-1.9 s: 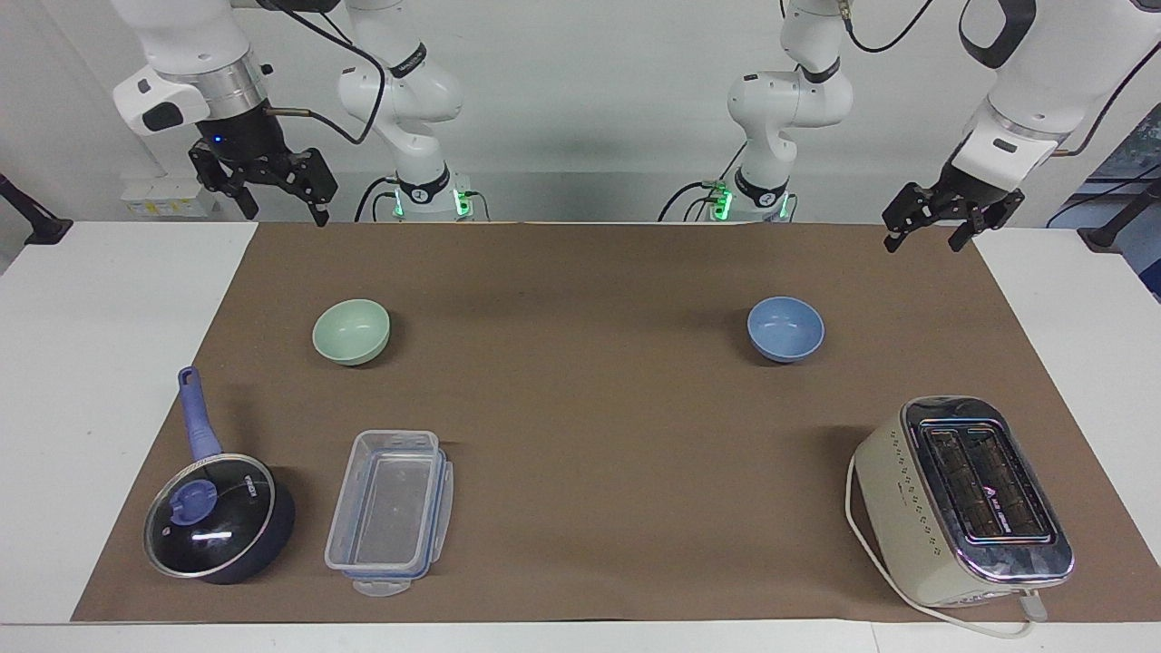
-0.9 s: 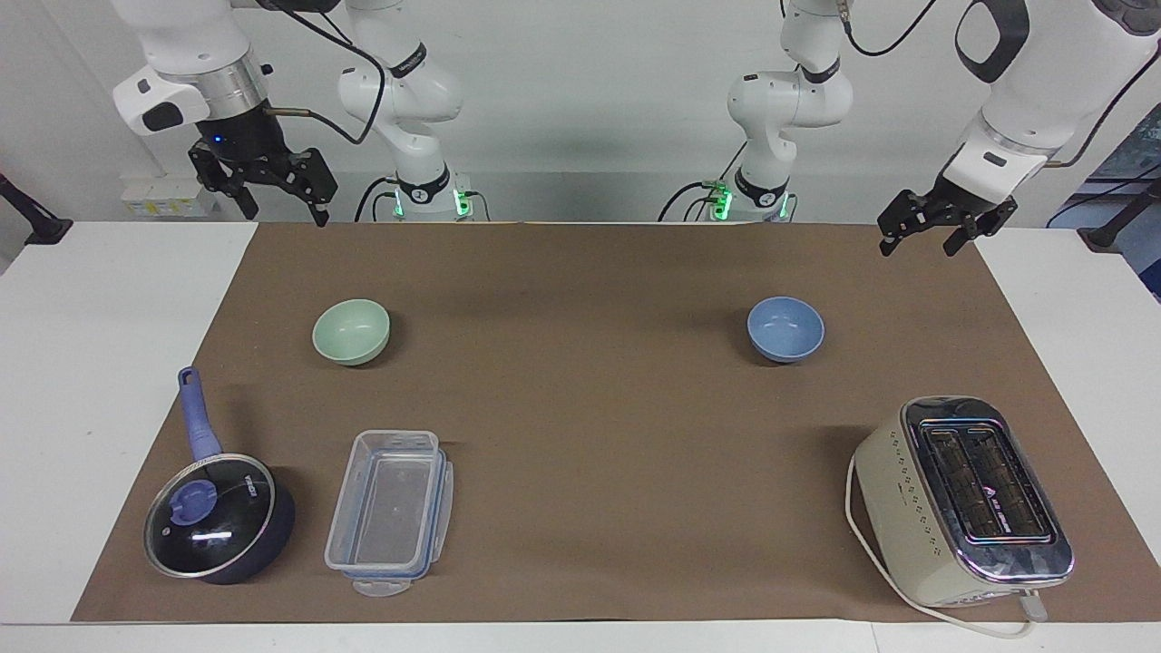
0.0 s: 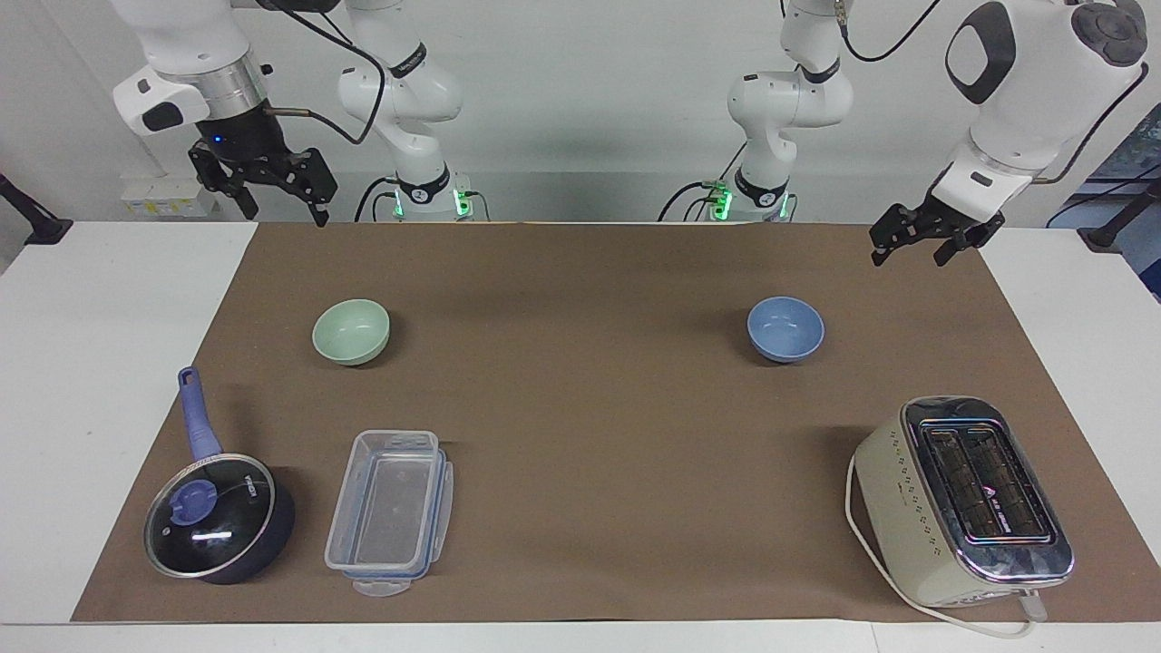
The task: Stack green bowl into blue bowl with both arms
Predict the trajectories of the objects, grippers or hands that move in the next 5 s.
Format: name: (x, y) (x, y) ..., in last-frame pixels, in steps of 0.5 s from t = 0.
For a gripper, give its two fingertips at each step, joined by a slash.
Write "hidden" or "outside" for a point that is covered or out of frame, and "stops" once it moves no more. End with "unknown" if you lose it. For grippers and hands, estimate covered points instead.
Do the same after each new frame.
blue bowl: (786, 330) (786, 330) (786, 330) (786, 330) (783, 333) (779, 335) (738, 320) (641, 306) (617, 307) stops
robot's left gripper: (877, 265)/(934, 264) (870, 279)/(926, 280) (849, 303)/(902, 305) (815, 328)/(862, 330) (787, 347)/(818, 348) (802, 343)/(808, 343) (752, 331)/(757, 331) (649, 323)/(654, 323) (632, 328)/(664, 333) (723, 350)/(771, 353) (836, 334)/(887, 337)
robot's right gripper: (256, 216)/(322, 223) (256, 216)/(322, 223) (256, 216)/(322, 223) (256, 216)/(322, 223) (256, 216)/(322, 223) (257, 214)/(322, 221) (257, 213)/(322, 220) (255, 214)/(320, 221) (249, 214)/(314, 222) (247, 226)/(311, 234) (251, 288)/(310, 293)

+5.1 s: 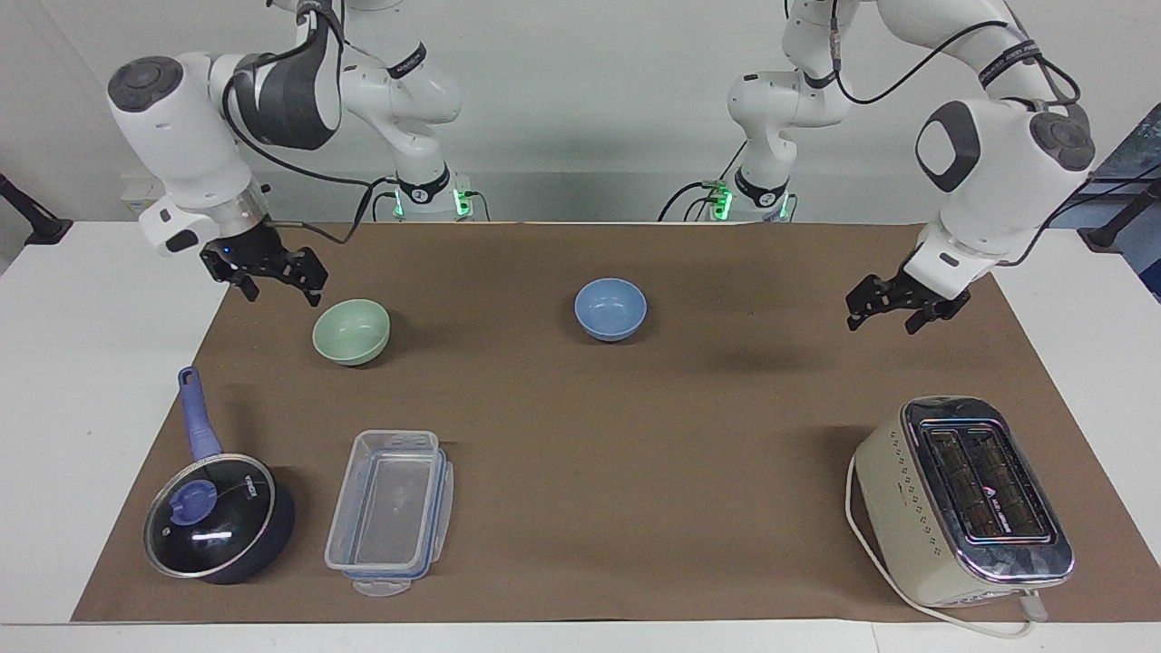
green bowl: (352, 332) (352, 332) (353, 332) (355, 332) (360, 335) (378, 330) (451, 309) (560, 288) (596, 287) (612, 294) (614, 301)
robot's left gripper: (849, 327)/(901, 330) (888, 269)/(947, 270) (901, 236)/(962, 237) stops
robot's right gripper: (258, 298)/(315, 303) (294, 344)/(346, 345) (290, 359)/(338, 356) (298, 349)/(344, 346) (323, 342)/(330, 341) (352, 332)/(354, 332) (467, 307)/(470, 306) (535, 292)/(537, 292) (575, 289)/(577, 289) (572, 296)/(574, 296) (576, 303)/(583, 302)

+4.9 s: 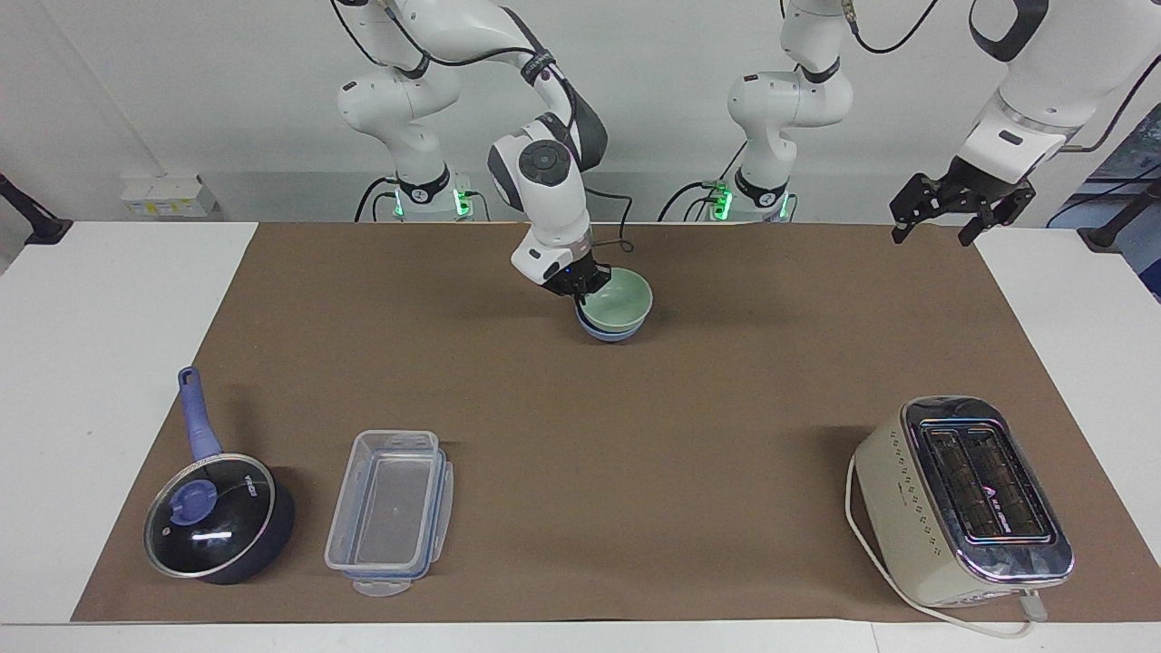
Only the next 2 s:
robot's right gripper: (578, 302)/(580, 302) (565, 301)/(598, 300) (472, 291)/(524, 294) (332, 275)/(389, 283) (283, 243)/(345, 255)

